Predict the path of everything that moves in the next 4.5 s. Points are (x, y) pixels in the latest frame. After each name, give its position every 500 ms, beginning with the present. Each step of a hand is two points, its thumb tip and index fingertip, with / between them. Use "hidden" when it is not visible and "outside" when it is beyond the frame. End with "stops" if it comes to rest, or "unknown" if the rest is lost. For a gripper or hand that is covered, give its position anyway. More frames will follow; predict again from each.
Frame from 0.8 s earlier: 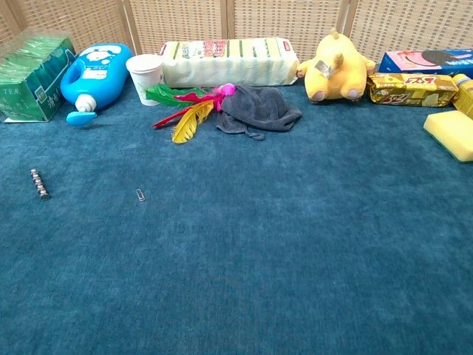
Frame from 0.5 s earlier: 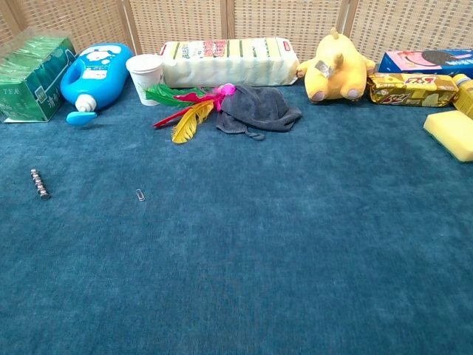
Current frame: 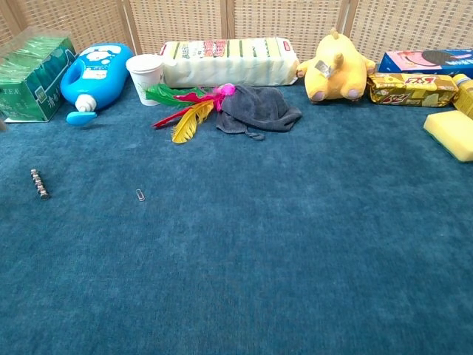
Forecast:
silver beaded magnetic rod: (40, 184) (40, 184) (40, 184) (40, 184) (40, 184) (39, 185) (38, 185) (34, 171) (40, 146) (71, 113)
five-fingered robot hand: (0, 146)/(4, 129) (7, 160)/(21, 144) (16, 172)/(36, 156) (21, 174)/(42, 160) (24, 179)/(43, 165) (28, 180)/(42, 170) (30, 177)/(39, 170) (24, 162)/(33, 154) (25, 133)/(33, 126) (60, 95)/(69, 89)

